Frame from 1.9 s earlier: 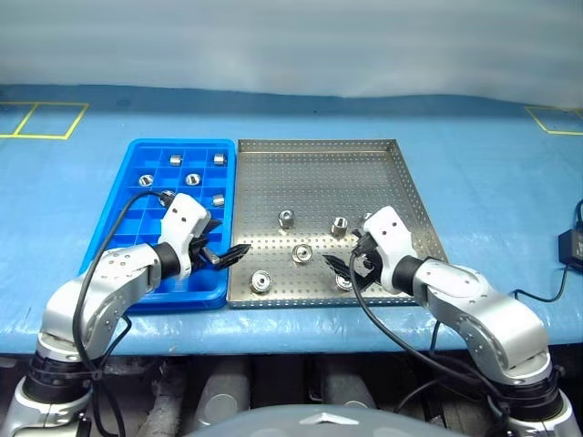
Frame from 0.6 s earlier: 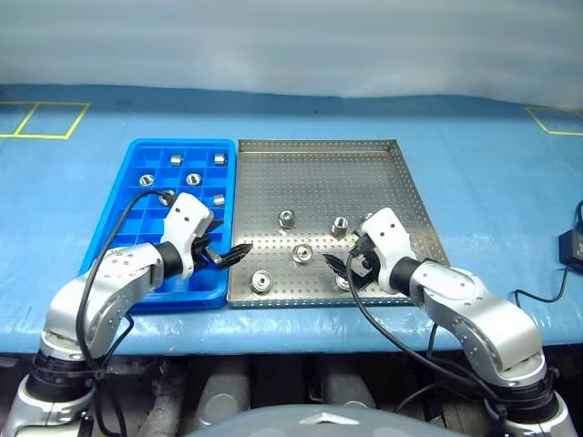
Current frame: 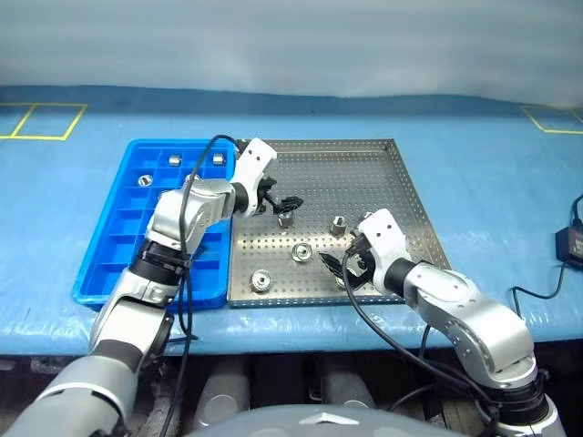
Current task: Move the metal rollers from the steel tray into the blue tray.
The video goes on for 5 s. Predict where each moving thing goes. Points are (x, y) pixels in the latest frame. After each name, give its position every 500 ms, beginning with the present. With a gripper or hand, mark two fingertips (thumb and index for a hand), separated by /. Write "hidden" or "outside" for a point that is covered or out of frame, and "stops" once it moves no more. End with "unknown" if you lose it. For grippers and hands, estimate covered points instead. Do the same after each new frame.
metal roller: (285, 218) (284, 218) (276, 210) (179, 168) (126, 218) (137, 199) hidden (128, 225) stops
metal roller: (302, 252) (300, 251) (300, 251) (303, 252) (312, 253) (310, 252) (307, 252) (298, 250) (299, 249) (301, 246) (301, 239)
metal roller: (366, 220) (364, 220) (363, 219) hidden (379, 225) (376, 223) (373, 222) (363, 218) hidden (361, 218) (361, 218)
left gripper: (276, 181)/(303, 200) (283, 205)/(300, 223) (274, 203)/(284, 214) (173, 161)/(191, 170) (114, 212)/(134, 214) (127, 194)/(147, 196) (135, 195)/(184, 195) (271, 203)/(297, 225) (297, 236)/(317, 266) (295, 235)/(314, 265) (297, 222)/(318, 250)
right gripper: (319, 253)/(350, 232) (317, 252)/(350, 232) (317, 251)/(350, 232) (301, 249)/(332, 225) (284, 255)/(311, 226) (283, 260)/(310, 231) (299, 257)/(329, 230) (322, 259)/(354, 236) (319, 258)/(353, 236) stops
human hand: outside outside outside outside outside outside outside outside (325, 229)/(309, 226) (308, 234)/(303, 224) outside

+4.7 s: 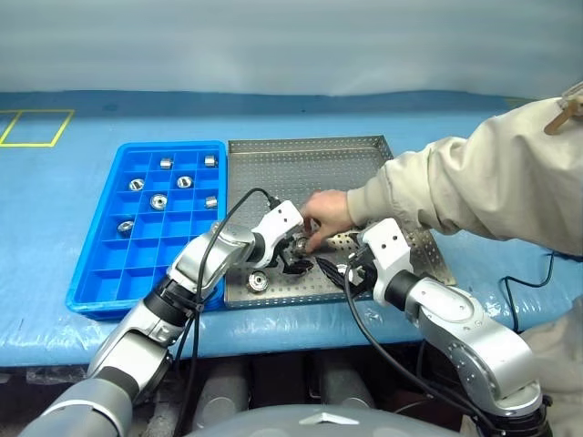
metal roller: (126, 227) (125, 227) (125, 228) (125, 229) (125, 229) (125, 229) (127, 228) (138, 223) hidden hidden hidden
metal roller: (302, 245) (300, 235) (299, 225) (297, 218) (294, 220) (291, 221) (273, 214) (196, 181) (160, 234) (164, 244) hidden
metal roller: (258, 281) (258, 281) (258, 281) (258, 281) (258, 281) (258, 281) (259, 281) (265, 280) (273, 278) (270, 278) (260, 281)
metal roller: hidden hidden hidden (332, 222) (332, 222) (332, 222) (333, 223) (343, 225) (352, 228) (347, 227) (334, 223)
metal roller: (361, 218) (360, 218) (360, 217) (360, 217) (360, 217) (360, 217) (362, 217) (371, 220) (381, 224) (377, 223) (363, 218)
left gripper: (295, 235)/(313, 265) (299, 214)/(321, 241) (302, 193)/(329, 217) (301, 192)/(330, 205) (296, 200)/(319, 211) (291, 207)/(307, 218) (273, 204)/(288, 213) (191, 175)/(216, 179) (150, 228)/(174, 227) (146, 223)/(195, 228) (230, 200)/(257, 226)
right gripper: (315, 257)/(349, 235) (315, 257)/(348, 235) (314, 257)/(347, 235) (315, 257)/(347, 235) (314, 258)/(346, 235) (314, 258)/(346, 236) (302, 258)/(334, 233) (260, 254)/(285, 219) (238, 274)/(258, 234) (254, 269)/(278, 234) (294, 268)/(322, 238)

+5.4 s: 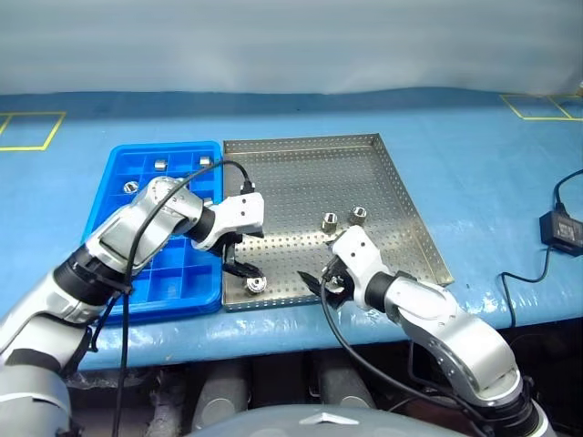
metal roller: hidden (119, 231) (118, 232) (113, 235) (113, 235) (144, 219) (161, 210) (153, 213) (131, 224) stops
metal roller: hidden hidden hidden hidden hidden hidden (181, 237) (175, 239) (156, 249) stops
metal roller: (256, 283) (255, 282) (254, 282) (258, 275) (271, 186) hidden hidden hidden (115, 287) stops
metal roller: (329, 222) (329, 222) (327, 221) (322, 220) (322, 220) (347, 227) (361, 230) (356, 230) (338, 226) (336, 224) (312, 193)
metal roller: (357, 216) (356, 216) (354, 215) (350, 214) (351, 214) (376, 223) (391, 229) (390, 229) hidden (367, 218) (369, 218)
left gripper: (263, 235)/(263, 275) (260, 252)/(252, 291) (263, 261)/(249, 294) (265, 269)/(255, 289) (269, 176)/(284, 191) (174, 215)/(194, 220) (117, 241)/(147, 239) (140, 228)/(195, 225) (262, 215)/(299, 234) (287, 245)/(319, 272) (259, 226)/(295, 244)
right gripper: (297, 271)/(325, 243) (293, 271)/(323, 243) (293, 269)/(323, 242) (292, 267)/(323, 241) (284, 257)/(313, 228) (247, 272)/(268, 232) (231, 278)/(249, 236) (266, 254)/(293, 224) (313, 220)/(350, 211) (322, 223)/(348, 217) (301, 187)/(322, 180)

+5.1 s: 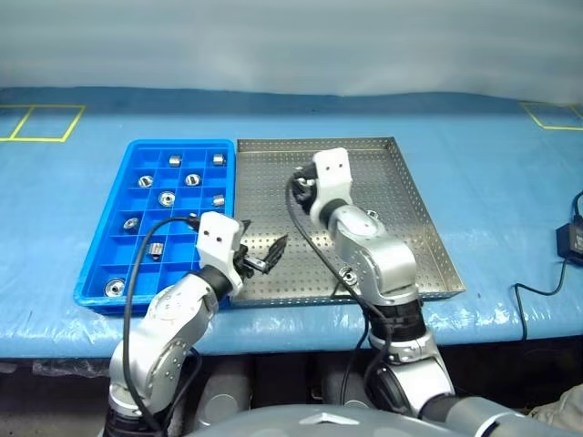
metal roller: (131, 224) (158, 211) (185, 200) (190, 197) (165, 207) (132, 223) (126, 225) (133, 222) (161, 209) (193, 196) (193, 196)
metal roller: (156, 249) (179, 238) (203, 227) (214, 224) hidden (150, 251) (151, 251) (156, 248) (181, 237) (209, 225) (209, 224)
metal roller: (115, 288) hidden hidden hidden (143, 267) (114, 286) (109, 290) (115, 286) (139, 268) (168, 249) hidden
metal roller: (306, 186) (264, 188) (242, 196) (232, 207) (210, 214) (182, 224) (176, 226) (182, 223) (207, 215) (236, 206) (236, 206)
metal roller: (370, 218) (394, 230) (420, 243) (425, 247) (414, 240) hidden (357, 217) (320, 205) (241, 196) (238, 224) (261, 239)
metal roller: (348, 276) hidden hidden (397, 304) hidden (344, 280) (344, 279) (344, 279) hidden (391, 302) hidden
left gripper: (251, 220)/(288, 235) (209, 225)/(251, 230) (184, 232)/(231, 233) (208, 227)/(251, 236) (247, 223)/(286, 238) (273, 228)/(310, 248) (276, 229)/(312, 251) (256, 231)/(293, 247) (203, 238)/(246, 248) (203, 242)/(246, 254) (222, 231)/(261, 253)
right gripper: (295, 178)/(316, 171) (253, 188)/(274, 178) (231, 199)/(252, 187) (254, 194)/(281, 180) (306, 181)/(340, 171) (336, 200)/(373, 195) (344, 213)/(370, 211) (311, 201)/(332, 196) (233, 202)/(252, 188) (230, 231)/(250, 216) (253, 235)/(280, 217)

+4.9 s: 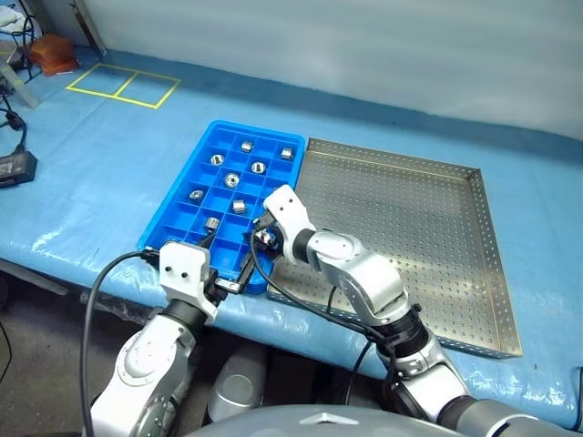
metal roller: (196, 195) (172, 205) (114, 232) (118, 230) (119, 229) (143, 218) (172, 204) (203, 194) (227, 187) (216, 189) (171, 205)
metal roller: (212, 223) (190, 233) (139, 258) (143, 256) (144, 255) (165, 245) (191, 232) (218, 222) (238, 217) (230, 219) (190, 232)
metal roller: hidden (150, 262) (98, 298) (102, 296) (103, 295) (124, 280) (150, 261) (177, 246) (197, 236) (189, 239) (149, 261)
metal roller: (239, 206) (217, 212) (166, 230) (169, 229) (170, 229) (191, 221) (217, 211) (246, 206) (270, 204) (355, 229) hidden
metal roller: (264, 238) (242, 244) (198, 258) (200, 255) (201, 256) (219, 250) (242, 243) hidden hidden (274, 237) (241, 242)
metal roller: hidden hidden (336, 278) (338, 277) (342, 280) (302, 254) (252, 226) (241, 233) (251, 246) (240, 253) hidden
left gripper: (215, 231)/(254, 252) (251, 237)/(286, 263) (287, 264)/(311, 307) (284, 270)/(311, 311) (282, 271)/(310, 310) (245, 276)/(279, 306) (201, 282)/(242, 303) (199, 279)/(241, 300) (214, 270)/(255, 295) (231, 262)/(268, 293) (229, 238)/(265, 267)
right gripper: (250, 239)/(275, 223) (275, 224)/(305, 202) (326, 228)/(365, 219) (311, 269)/(351, 258) (331, 280)/(353, 272) (290, 257)/(312, 246) (239, 230)/(260, 216) (227, 238)/(251, 218) (236, 249)/(263, 222) (257, 252)/(285, 226) (284, 238)/(315, 219)
human hand: outside outside outside outside outside outside (435, 219)/(434, 208) (348, 202)/(349, 191) (286, 207)/(284, 194) (352, 235)/(352, 220) (392, 247)/(393, 235)

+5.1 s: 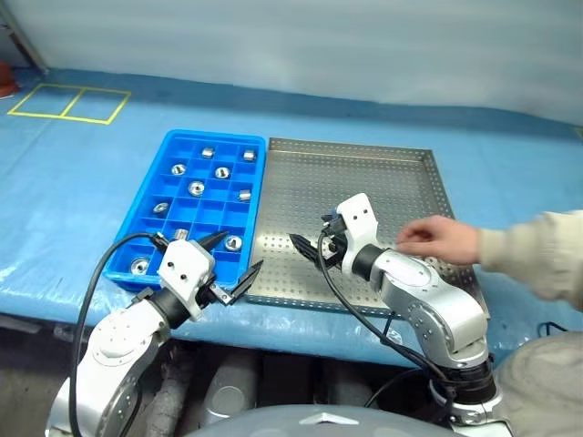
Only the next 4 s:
metal roller: (160, 208) (138, 220) (140, 219) (148, 215) (159, 210) (187, 199) (208, 192) (207, 193) (190, 198)
metal roller: (180, 235) (160, 246) (162, 245) (169, 242) (179, 237) (203, 228) (222, 221) (221, 221) (206, 225)
metal roller: (139, 266) (119, 281) (122, 280) (129, 276) (138, 269) (163, 254) (181, 243) (180, 244) (164, 252)
metal roller: hidden (347, 237) (318, 225) (285, 212) (255, 202) (240, 203) (244, 202) (250, 204) (237, 206)
metal roller: (233, 243) hidden hidden hidden (232, 246) (254, 240) (270, 238) (269, 238) (255, 239)
metal roller: hidden hidden hidden hidden hidden (218, 263) (234, 257) (232, 257) (220, 261)
left gripper: (228, 232)/(263, 260) (241, 228)/(275, 258) (237, 235)/(272, 262) (223, 240)/(260, 263) (209, 245)/(248, 264) (200, 249)/(242, 266) (201, 246)/(244, 264) (210, 237)/(251, 257) (221, 222)/(260, 245)
right gripper: (290, 234)/(322, 217) (306, 227)/(341, 216) (287, 218)/(316, 208) (266, 210)/(289, 197) (245, 205)/(264, 190) (228, 207)/(249, 192) (230, 207)/(253, 192) (252, 203)/(278, 188) (280, 197)/(313, 182)

